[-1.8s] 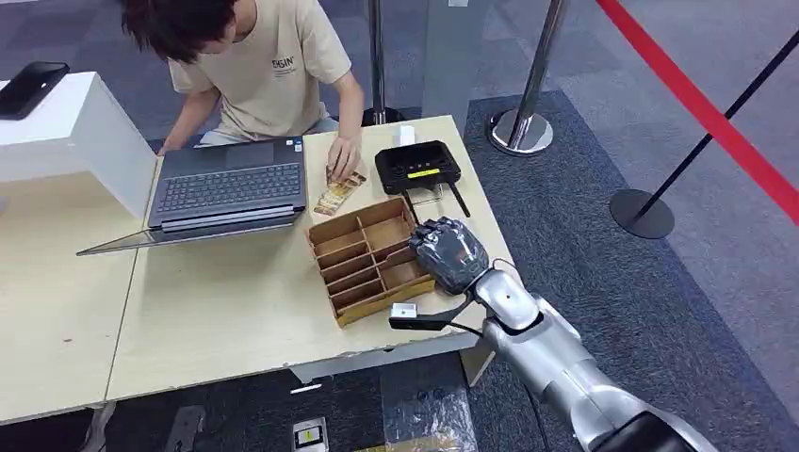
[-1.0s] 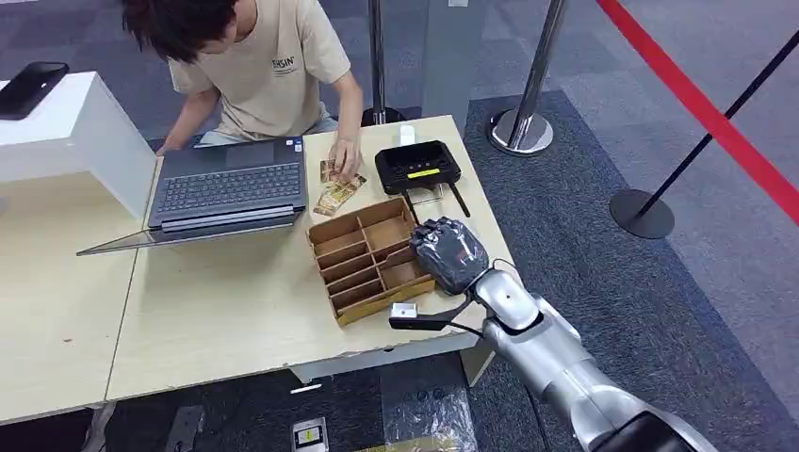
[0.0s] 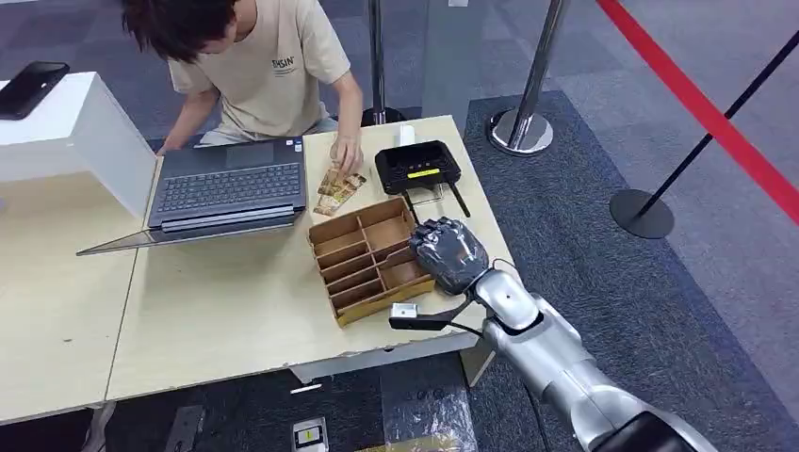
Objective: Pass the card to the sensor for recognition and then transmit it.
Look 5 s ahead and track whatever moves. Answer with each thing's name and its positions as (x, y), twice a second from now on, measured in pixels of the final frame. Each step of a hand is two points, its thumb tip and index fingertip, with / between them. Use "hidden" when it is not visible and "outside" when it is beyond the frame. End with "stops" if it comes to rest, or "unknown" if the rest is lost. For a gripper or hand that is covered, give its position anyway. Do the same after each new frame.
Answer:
human hand on the right: (332, 160)/(342, 174) (333, 166)/(341, 180) (335, 170)/(341, 185) (335, 166)/(339, 178) (335, 168)/(341, 179) (334, 165)/(343, 174) (334, 161)/(345, 166) (321, 147)/(331, 149) (262, 93)/(258, 95) (214, 50)/(199, 52) (214, 49)/(199, 51)

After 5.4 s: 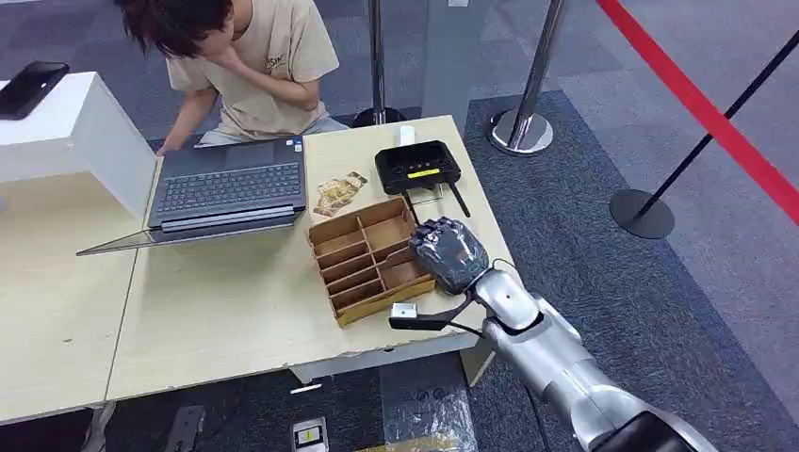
robot hand: (418, 255)/(411, 237) (418, 255)/(411, 237) (418, 255)/(411, 237) (477, 209)/(486, 184) (489, 196)/(515, 154) (460, 217)/(493, 153) (435, 250)/(432, 184) (435, 251)/(416, 189) (431, 252)/(409, 187) (424, 256)/(406, 192) (420, 258)/(408, 207)
human hand on the right: (215, 49)/(200, 51) (217, 49)/(201, 52) (215, 49)/(200, 51) (220, 51)/(204, 56) (261, 95)/(254, 104) (321, 163)/(327, 175) (327, 175)/(331, 188) (325, 179)/(331, 191) (320, 165)/(327, 176) (322, 181)/(332, 191) (324, 186)/(332, 197)

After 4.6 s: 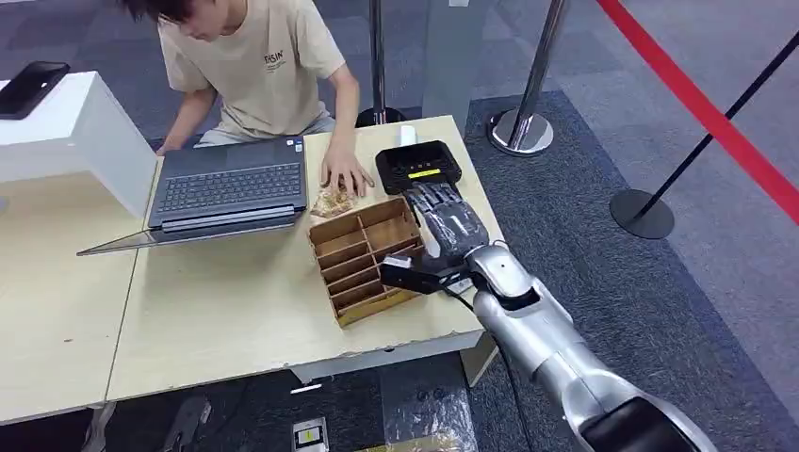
brown patterned card: (396, 255) (397, 248) stops
gold picture card: (333, 200) (333, 200) (333, 200) (331, 184) (334, 186) (336, 194) (335, 195) stops
robot hand: (423, 257)/(406, 192) (420, 258)/(409, 211) (416, 258)/(411, 230) (416, 249)/(416, 203) (411, 241)/(404, 174) (401, 240)/(390, 174) (394, 240)/(387, 188) (395, 246)/(392, 205) (396, 255)/(396, 213) (396, 252)/(391, 225) (396, 251)/(389, 234)

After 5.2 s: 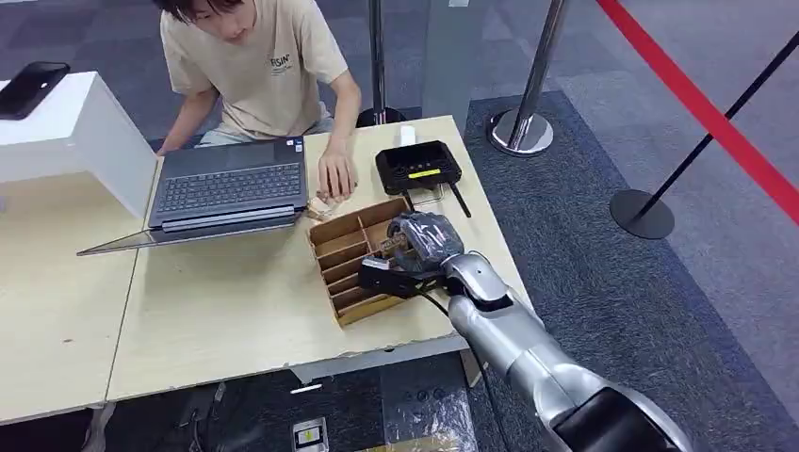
gold picture card: (333, 200) (334, 196) (338, 196) (339, 191) (346, 187) (348, 186) (348, 186) (348, 186) (348, 186) (359, 192) (377, 203)
gold picture card: (331, 199) (333, 196) (338, 196) (336, 191) (328, 182) stops
robot hand: (396, 251)/(390, 236) (397, 251)/(393, 243) (398, 252)/(393, 245) (399, 252)/(394, 244) (403, 244)/(398, 237) (404, 237)/(399, 228) (403, 226)/(397, 215) (398, 199)/(387, 184) (406, 213)/(386, 160) (409, 221)/(407, 143) (403, 209)/(437, 129)
human hand on the right: (322, 189)/(333, 199) (332, 180)/(341, 193) (332, 176)/(340, 187) (334, 176)/(345, 187) (334, 177)/(348, 186) (335, 175)/(344, 186) (333, 173)/(340, 187) (324, 179)/(334, 193) (326, 183)/(334, 194) (347, 184)/(355, 194) (376, 184)/(386, 194)

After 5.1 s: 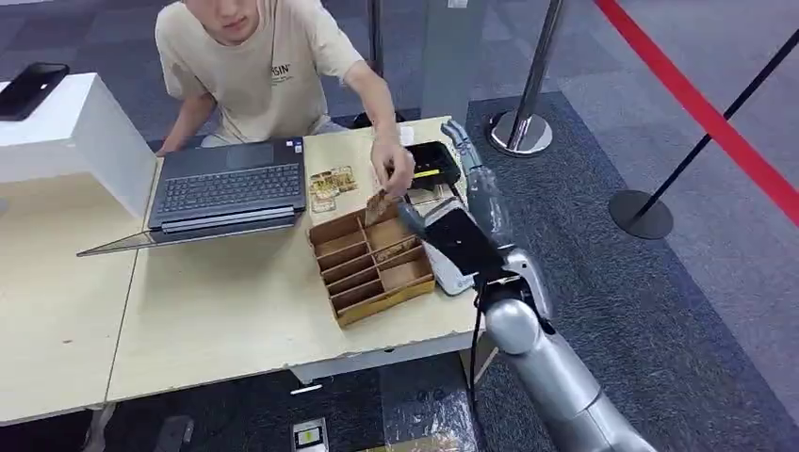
gold picture card: (381, 205) (369, 197) (357, 189) (347, 183) (349, 187) (350, 187) (347, 190) (342, 196) stops
gold picture card: (331, 179) (331, 180) (331, 182) (332, 185) (335, 189) (336, 191) (334, 195) (334, 200) stops
robot hand: (402, 206)/(443, 126) (481, 178)/(506, 87) (560, 150)/(568, 48) (625, 124)/(615, 17) (618, 113)/(591, 22) (535, 146)/(527, 60) (424, 242)/(447, 158) (421, 270)/(412, 191) (408, 271)/(402, 202) (407, 269)/(402, 207) (408, 263)/(404, 207)
human hand on the right: (382, 184)/(392, 194) (359, 183)/(369, 194) (337, 182)/(346, 194) (318, 183)/(327, 196) (316, 192)/(325, 203) (319, 192)/(327, 203) (321, 193)/(331, 205) (322, 190)/(330, 201) (327, 190)/(333, 199) stops

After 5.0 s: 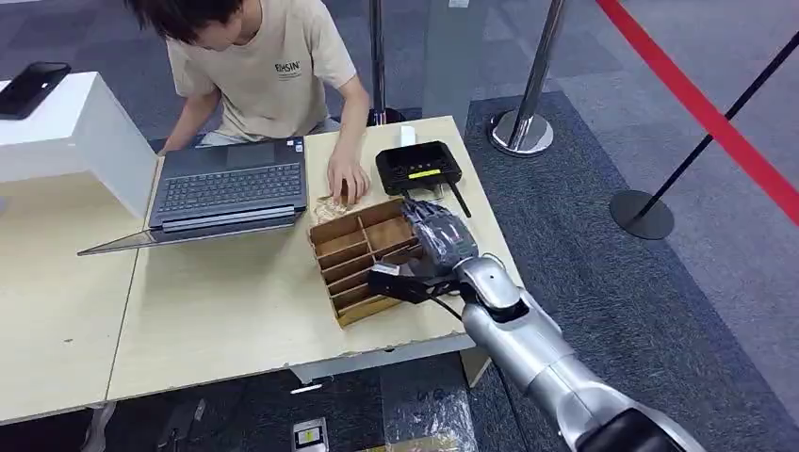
robot hand: (408, 263)/(404, 207) (412, 258)/(408, 237) (413, 259)/(406, 219) (411, 257)/(403, 211) (406, 251)/(400, 208) (402, 246)/(397, 206) (398, 248)/(390, 215) (395, 247)/(387, 218) (397, 250)/(388, 226) (399, 252)/(389, 232) (401, 251)/(395, 234)

